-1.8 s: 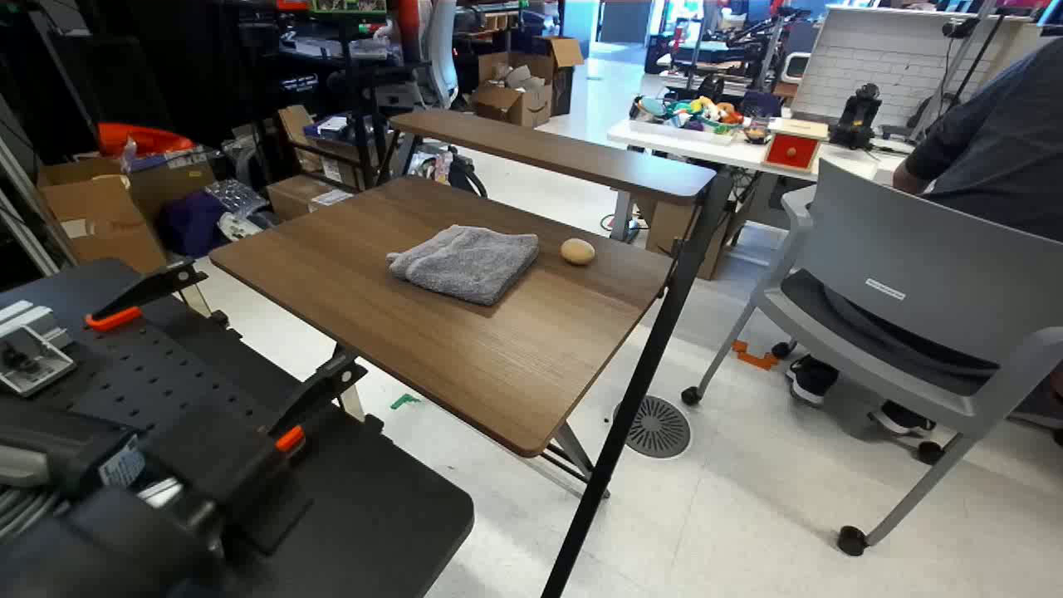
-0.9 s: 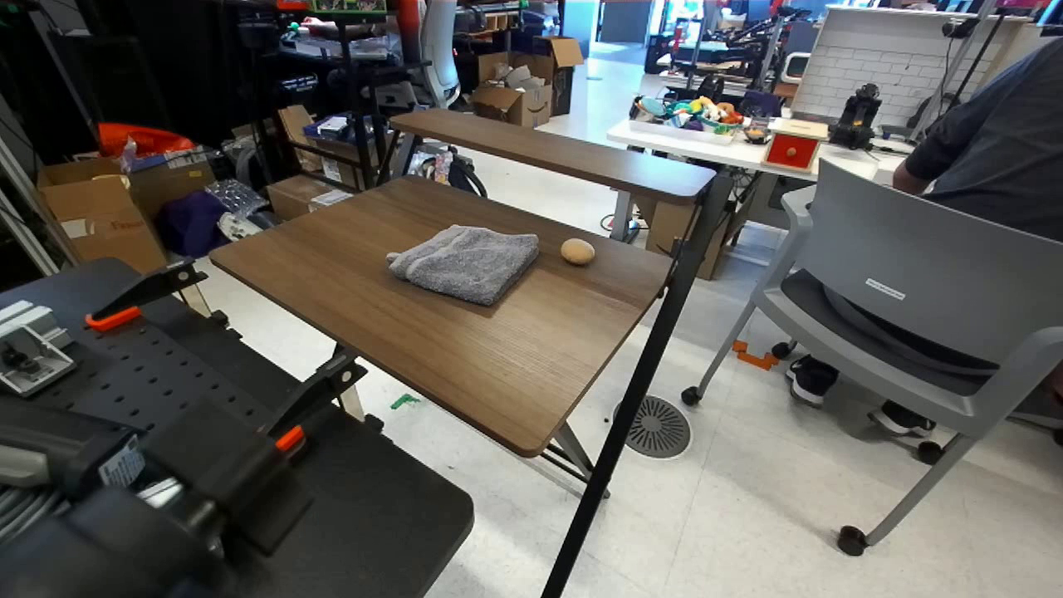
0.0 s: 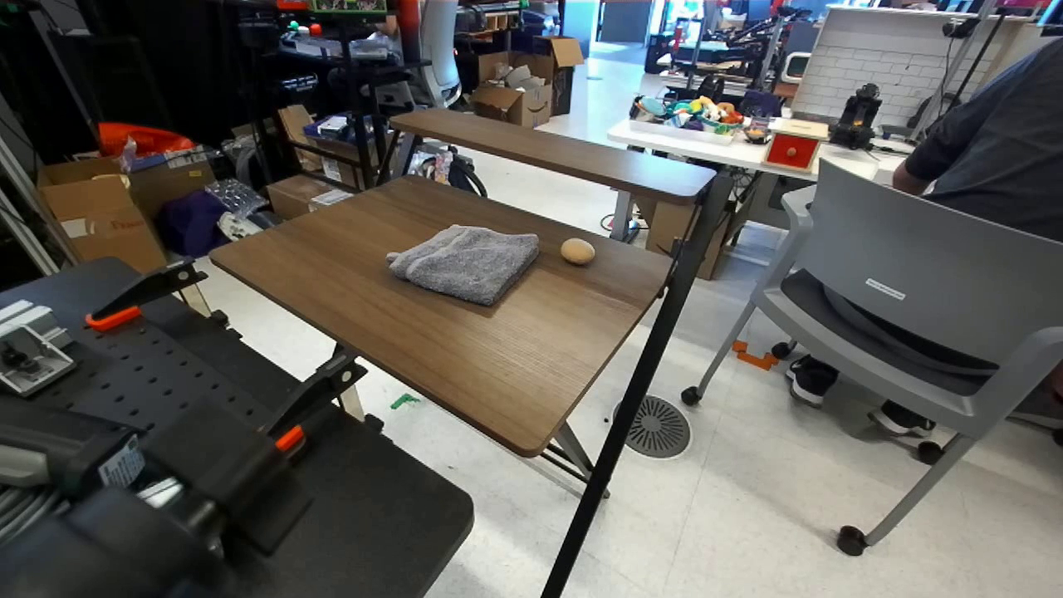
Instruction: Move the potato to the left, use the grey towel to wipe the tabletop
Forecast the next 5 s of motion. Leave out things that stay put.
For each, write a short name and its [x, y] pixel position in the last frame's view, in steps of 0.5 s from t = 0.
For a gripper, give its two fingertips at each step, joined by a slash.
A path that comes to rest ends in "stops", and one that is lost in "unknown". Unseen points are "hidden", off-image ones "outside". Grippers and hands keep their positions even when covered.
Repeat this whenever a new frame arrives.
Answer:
gripper: outside outside outside outside [460, 59]/[458, 23] [473, 67]/[472, 29] [544, 147]/[546, 106] [564, 196]/[566, 157] [561, 169]/[539, 134] [539, 160]/[505, 126] [578, 150]/[529, 122]

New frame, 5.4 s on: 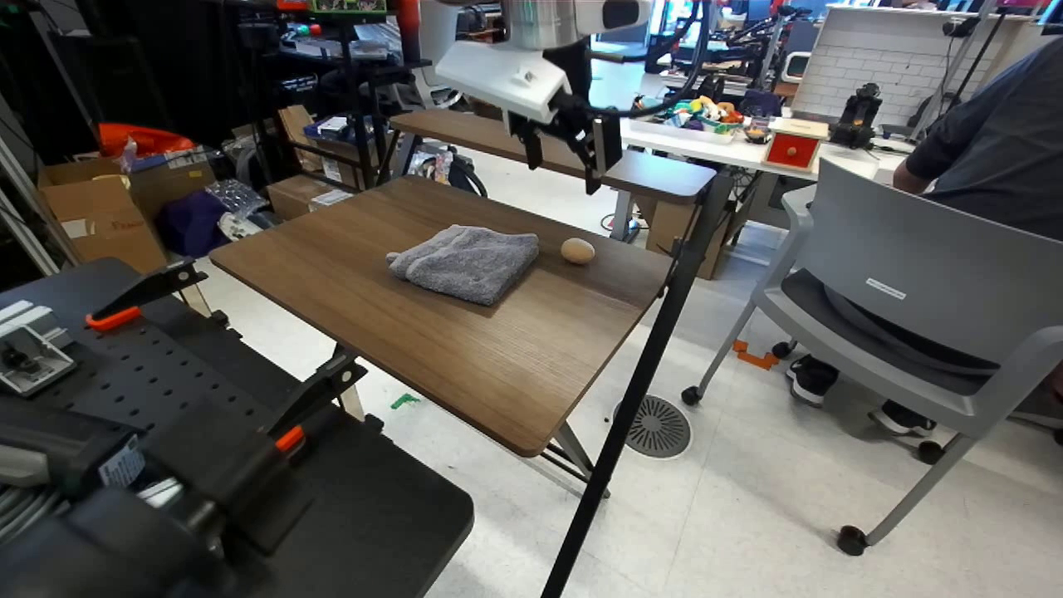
potato: [576, 251] [576, 251] [576, 251] [576, 251] [576, 251] [576, 251] [576, 251] [571, 243] [554, 219] [489, 175] [418, 173]
gripper: [591, 190]/[538, 169] [595, 199]/[542, 178] [584, 216]/[540, 194] [597, 241]/[562, 220] [604, 252]/[573, 230] [599, 252]/[572, 229] [595, 267]/[571, 241] [589, 266]/[576, 250] [562, 235]/[557, 230] [486, 161]/[481, 155] [426, 186]/[421, 181]

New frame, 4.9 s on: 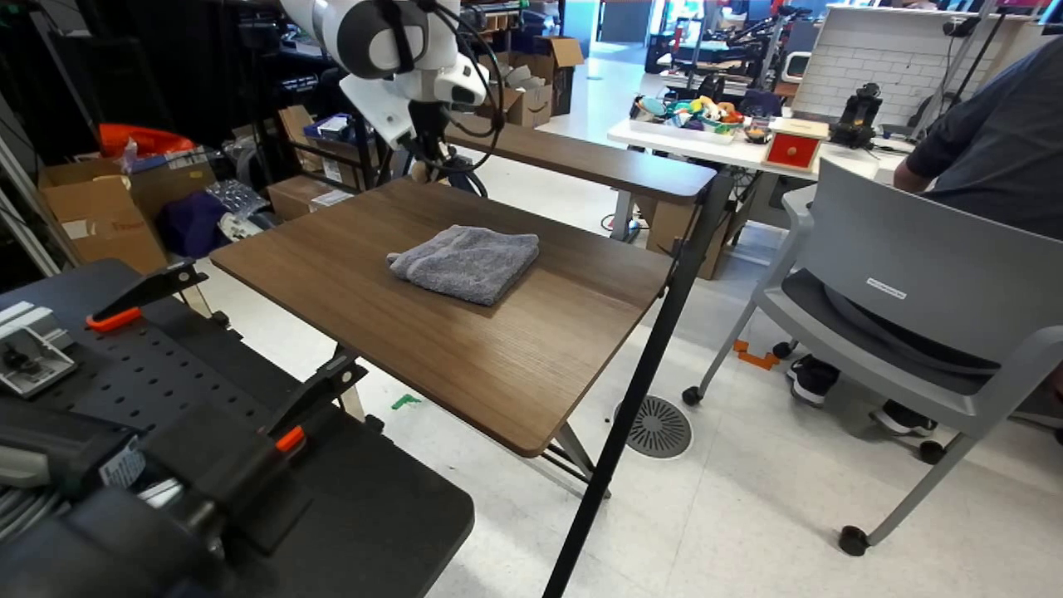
potato: [422, 171] [397, 185] [419, 165] [433, 170] [434, 188] [435, 211] stops
gripper: [431, 182]/[426, 177] [401, 196]/[396, 192] [429, 173]/[425, 168] [442, 179]/[438, 174] [447, 203]/[434, 185] [473, 210]/[448, 185] [501, 214]/[470, 196] [511, 218]/[485, 197] [491, 267]/[463, 245] [497, 261]/[469, 238] [485, 268]/[459, 245]

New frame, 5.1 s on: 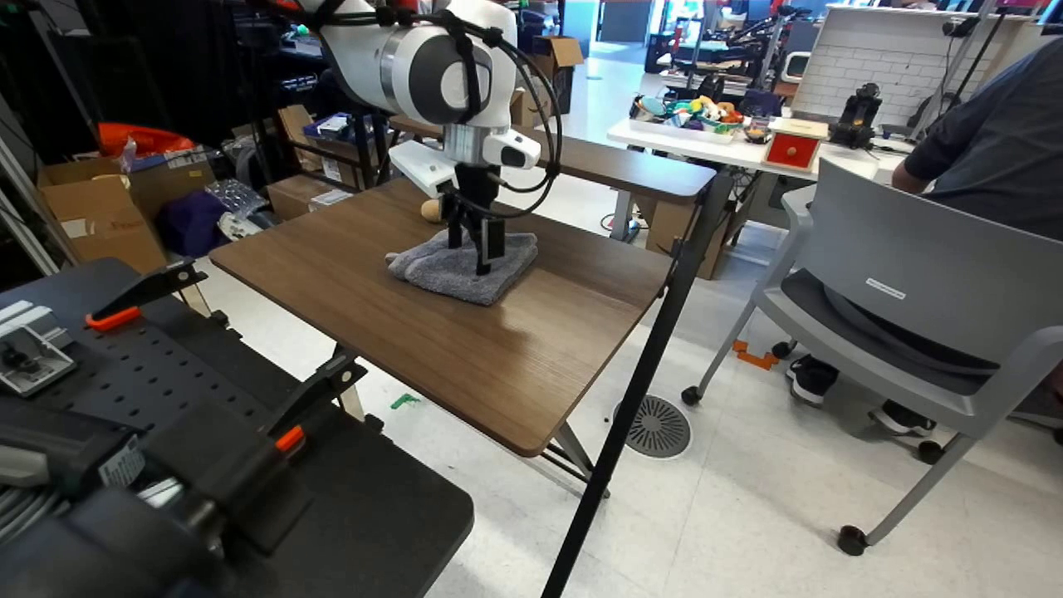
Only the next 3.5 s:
grey towel: [465, 262] [495, 268] [545, 277] [551, 287] [531, 299] [530, 289] [534, 276] [533, 276]
gripper: [483, 275]/[457, 251] [504, 292]/[486, 270] [565, 303]/[551, 280] [562, 305]/[542, 284] [548, 309]/[518, 290] [545, 301]/[519, 277] [553, 305]/[523, 278] [553, 303]/[523, 277]

